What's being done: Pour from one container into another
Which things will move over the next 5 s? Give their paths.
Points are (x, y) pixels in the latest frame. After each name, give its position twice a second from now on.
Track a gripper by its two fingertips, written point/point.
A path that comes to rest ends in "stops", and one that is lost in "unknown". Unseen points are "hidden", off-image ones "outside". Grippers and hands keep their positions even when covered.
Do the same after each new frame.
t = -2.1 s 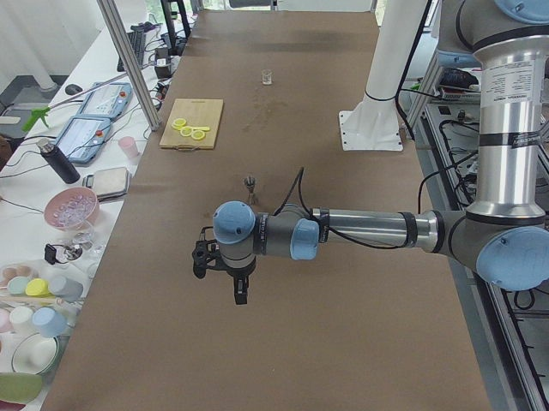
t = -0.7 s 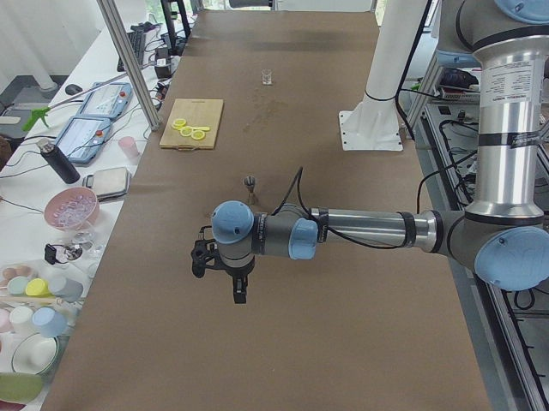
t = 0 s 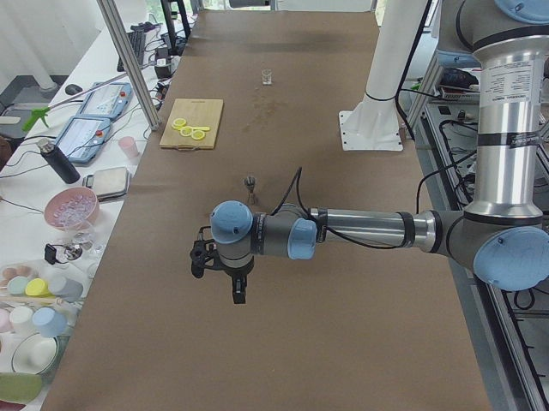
robot's left gripper: (242, 297)/(243, 266) (241, 297)/(242, 266) (240, 295)/(241, 264) (241, 291)/(241, 260) (238, 274)/(237, 243) (241, 226)/(234, 199) (246, 190)/(238, 165) (247, 176)/(245, 153) (259, 168)/(260, 147) (274, 172)/(276, 151) (275, 184)/(278, 164)
robot's right gripper: (268, 7)/outside (268, 8)/(267, 1) (264, 12)/(260, 4) (262, 15)/(256, 9) (263, 16)/(255, 11) (266, 16)/(255, 12) (270, 20)/(259, 18) (273, 25)/(261, 25) (276, 33)/(262, 33) (280, 46)/(266, 44) (279, 52)/(264, 50)

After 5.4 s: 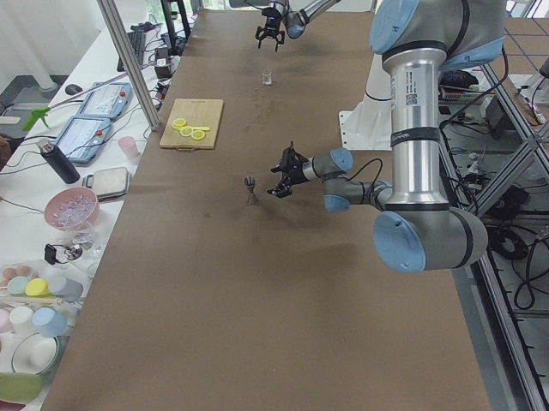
robot's left gripper: (269, 192)/(272, 172) (262, 200)/(265, 181) (253, 199)/(255, 180) (244, 196)/(246, 179) (241, 198)/(243, 181) (241, 201)/(242, 185) (240, 200)/(241, 183) (240, 198)/(241, 182) (242, 198)/(242, 182) (245, 199)/(246, 183) (245, 198)/(245, 189)
robot's right gripper: (276, 54)/(261, 51) (275, 55)/(260, 52) (277, 55)/(261, 52) (280, 58)/(264, 56) (279, 62)/(263, 61) (278, 65)/(262, 64) (277, 69)/(261, 68) (277, 73)/(261, 72) (276, 76)/(260, 75) stops

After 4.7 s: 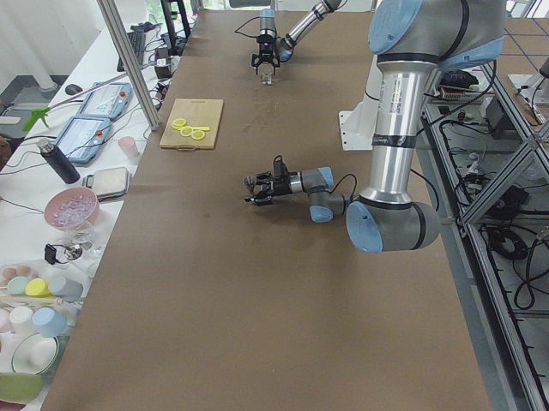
steel jigger: (250, 190) (250, 188) (247, 168) (244, 147) (248, 131) (255, 118) (263, 106) (258, 101) (258, 97) (263, 92) (269, 87)
small clear glass cup: (267, 77) (267, 77) (267, 77) (267, 77) (267, 77) (267, 77) (267, 77) (262, 70) (258, 64) (254, 60) (250, 55)
robot's left gripper: (246, 200)/(246, 185) (245, 193)/(245, 189) (242, 183)/(243, 178) (237, 153)/(239, 150) (247, 124)/(250, 122) (256, 113)/(259, 111) (257, 108)/(261, 105) (248, 107)/(251, 105) (253, 97)/(256, 95) (261, 93)/(264, 92) (265, 88)/(269, 86)
robot's right gripper: (274, 77)/(259, 77) (274, 79)/(258, 78) (274, 80)/(259, 80) (274, 81)/(260, 81) (275, 82)/(260, 82) (273, 83)/(263, 83) (272, 83)/(263, 83) (268, 79)/(259, 78) (261, 72)/(253, 71) (256, 68)/(247, 66) (253, 64)/(245, 62)

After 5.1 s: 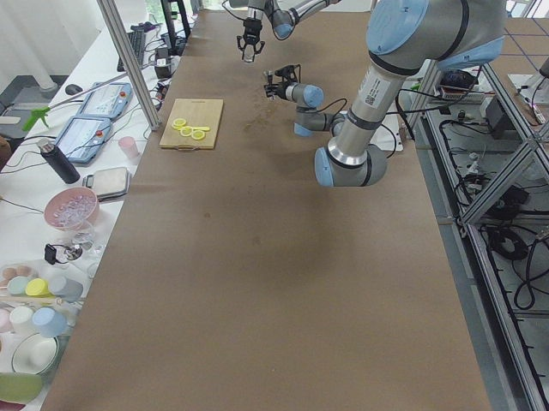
small clear glass cup: (249, 54) (250, 54) (251, 53) (253, 53) (255, 53) (258, 53) (259, 54) (259, 55) stops
robot's right gripper: (253, 63)/(244, 61) (255, 62)/(246, 61) (257, 63)/(248, 61) (261, 66)/(252, 65) (266, 64)/(257, 64) (266, 62)/(256, 62) (265, 61)/(255, 61) (266, 63)/(256, 63) (265, 66)/(255, 66) stops

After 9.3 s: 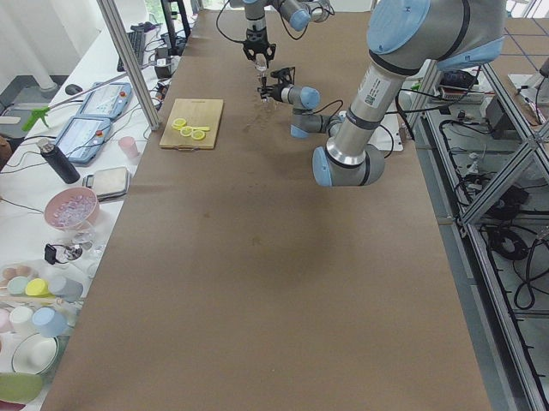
small clear glass cup: (261, 63) (261, 62) (261, 62) (262, 62) (262, 63) (262, 63) (263, 62) (263, 60) (263, 57) (264, 53) (264, 48)
robot's right gripper: (268, 70)/(258, 70) (268, 68)/(258, 69) (269, 68)/(259, 68) (270, 69)/(260, 69) (270, 69)/(261, 69) (271, 69)/(261, 69) (271, 69)/(261, 69) (270, 68)/(260, 68) (271, 65)/(261, 65) (273, 57)/(263, 57) (271, 55)/(261, 55)

